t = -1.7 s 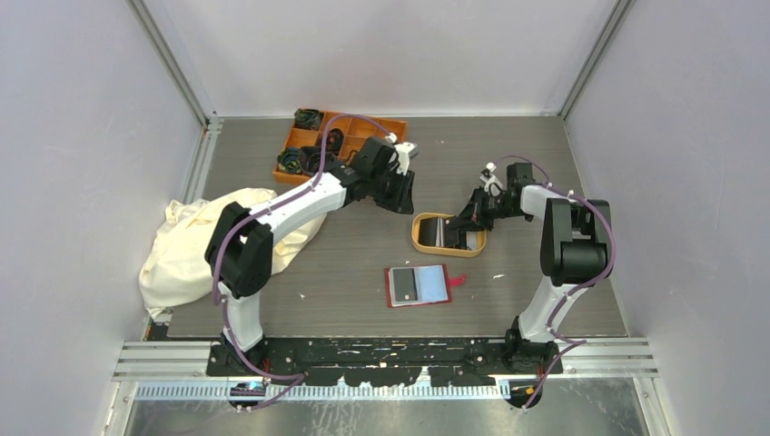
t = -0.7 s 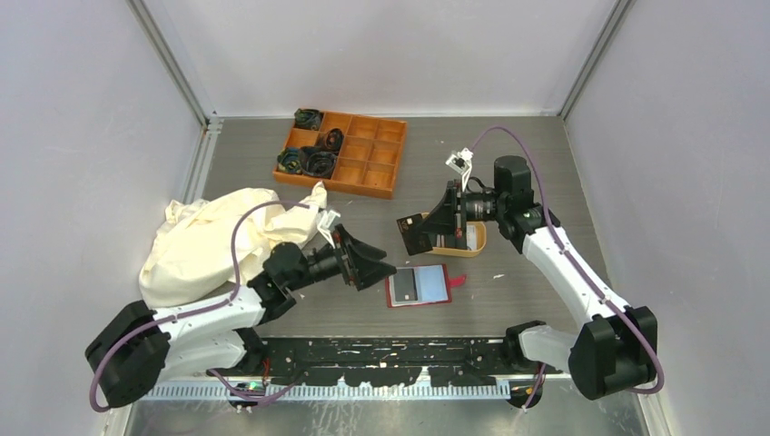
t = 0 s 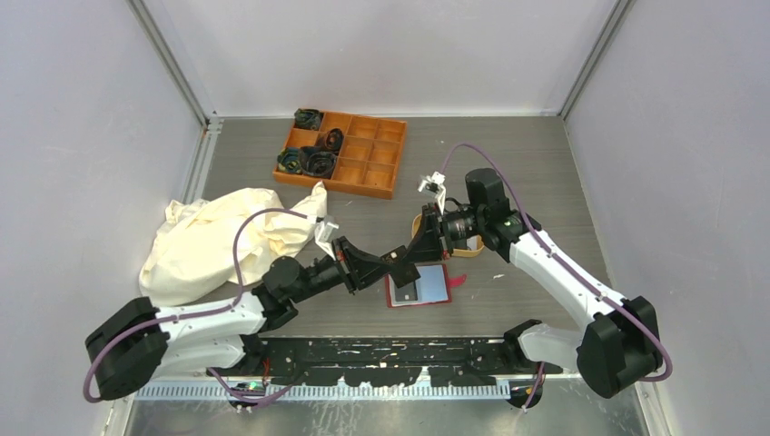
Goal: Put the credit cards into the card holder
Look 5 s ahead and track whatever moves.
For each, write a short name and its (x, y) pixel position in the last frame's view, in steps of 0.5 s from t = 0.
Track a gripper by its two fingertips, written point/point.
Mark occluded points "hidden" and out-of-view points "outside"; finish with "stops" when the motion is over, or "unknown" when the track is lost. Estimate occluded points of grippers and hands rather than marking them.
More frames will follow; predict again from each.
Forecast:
black credit card with chip: (401, 266) (401, 274) (401, 281) (401, 282) (402, 282) (397, 285) (393, 288) (394, 290) stops
robot's left gripper: (394, 262)/(394, 263) (383, 274)/(384, 274) (393, 282)/(393, 282) (397, 281)/(397, 281) (396, 277)/(397, 277) (391, 276)/(392, 275) (388, 281)/(388, 281) (390, 284)/(390, 283) stops
robot's right gripper: (402, 259)/(402, 258) (438, 301)/(429, 264) (459, 307)/(446, 276) (457, 297)/(449, 272) (453, 297)/(446, 275) (444, 299)/(437, 277) stops

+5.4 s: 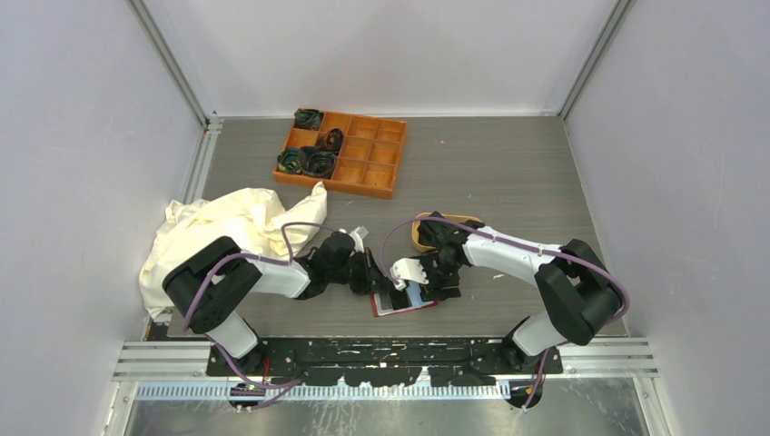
black credit card with chip: (398, 294) (402, 294) (404, 294) (409, 293) hidden hidden hidden (417, 291) stops
robot's right gripper: (441, 299)/(433, 277) (441, 299)/(433, 277) (441, 302)/(432, 273) (420, 296)/(417, 283) (387, 303)/(387, 302) (397, 298)/(396, 297) (414, 293)/(413, 292) (414, 285)/(413, 280) (400, 298)/(399, 294) (405, 293)/(404, 290) (406, 293)/(406, 280)

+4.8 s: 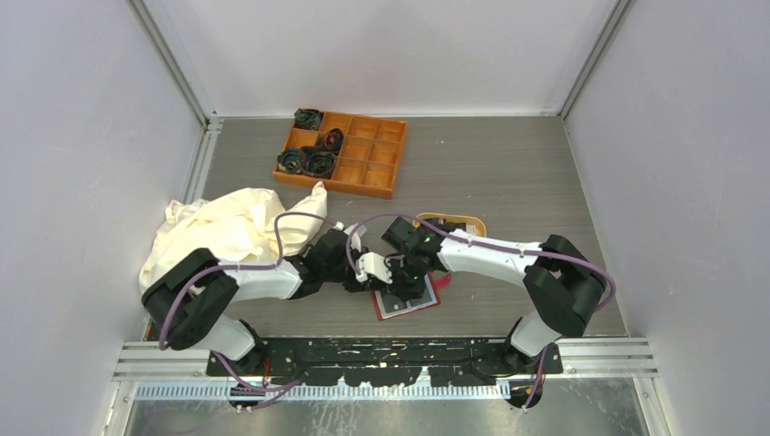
robot's left gripper: (384, 286)/(386, 286) (363, 277)/(378, 279) (359, 288)/(371, 287) (361, 298)/(371, 296) (371, 297)/(379, 296) (373, 296)/(381, 296) (375, 296)/(382, 296) (377, 296)/(382, 296) (377, 296)/(382, 296) (375, 295)/(380, 295) (373, 289)/(379, 289)
robot's right gripper: (403, 299)/(403, 291) (411, 283)/(415, 272) (417, 290)/(424, 282) (419, 291)/(428, 282) (415, 288)/(424, 283) (410, 284)/(418, 281) (406, 282)/(413, 281) (403, 283)/(409, 283) (396, 297)/(403, 296) (405, 298)/(407, 289) (409, 315)/(403, 287)

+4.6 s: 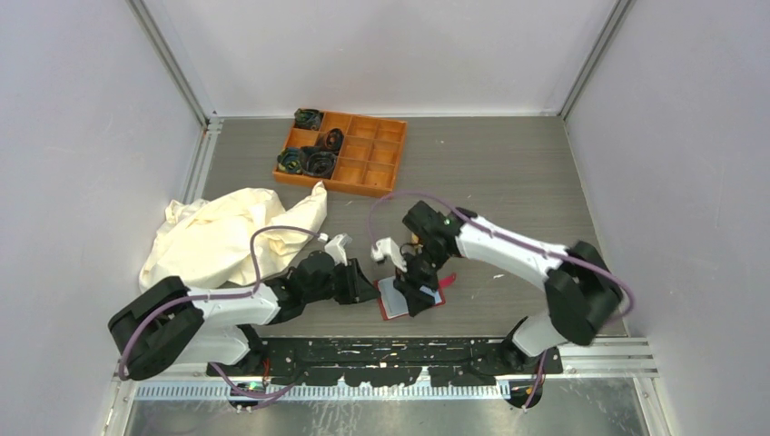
robot's left gripper: (374, 292)/(380, 292) (373, 290)/(378, 290) (371, 292)/(376, 292) (371, 294)/(376, 293) (381, 290)/(384, 290) (401, 279)/(404, 279) (421, 275)/(424, 275) (398, 246)/(412, 250) (349, 198)/(371, 206) (321, 225)/(343, 237) (320, 223)/(341, 236)
robot's right gripper: (411, 312)/(410, 294) (407, 313)/(401, 285) (409, 305)/(405, 278) (408, 300)/(407, 272) (411, 295)/(410, 268) (419, 292)/(420, 265) (427, 269)/(434, 242) (435, 205)/(459, 198) (440, 209)/(451, 213) (440, 224)/(449, 228) (432, 228)/(441, 232)

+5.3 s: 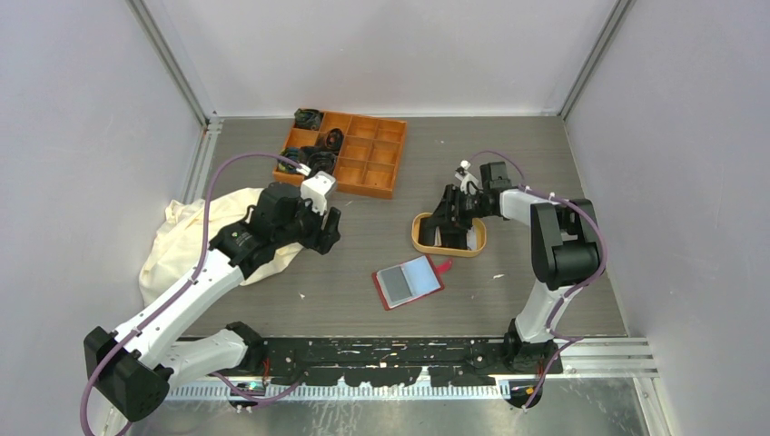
robot's right gripper: (425, 226)/(434, 231) (421, 229)/(432, 234) (420, 230)/(430, 235) (423, 229)/(432, 235) (432, 221)/(440, 227) (439, 226)/(448, 232) (439, 226)/(450, 231) (429, 224)/(438, 230) (424, 227)/(432, 233) (422, 230)/(429, 234) (428, 226)/(435, 231)

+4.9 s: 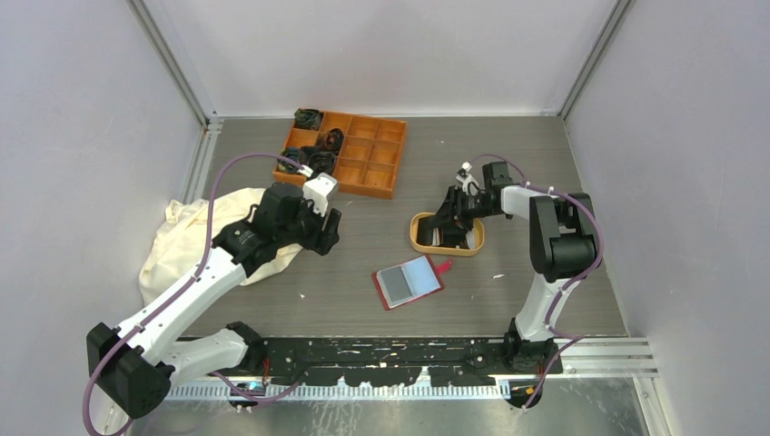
plain black credit card: (445, 234) (445, 232) (443, 226) (440, 220) (435, 218) (417, 242) (407, 263) (407, 274) (407, 277) stops
robot's left gripper: (319, 225)/(338, 237) (319, 225)/(338, 237) (319, 225)/(338, 237) (323, 226)/(343, 240) (372, 255)/(386, 263) (405, 250)/(409, 254) (406, 265)/(407, 265) (406, 274)/(406, 275) (407, 277)/(407, 277) (407, 279)/(407, 279) (402, 273)/(407, 281)
robot's right gripper: (428, 226)/(434, 231) (435, 229)/(441, 233) (443, 228)/(445, 229) (456, 219)/(456, 219) (428, 218)/(428, 218) (408, 245)/(408, 245) (414, 255)/(413, 249) (415, 266)/(415, 261) (419, 263)/(418, 255) (417, 266)/(417, 257) (415, 268)/(415, 268)

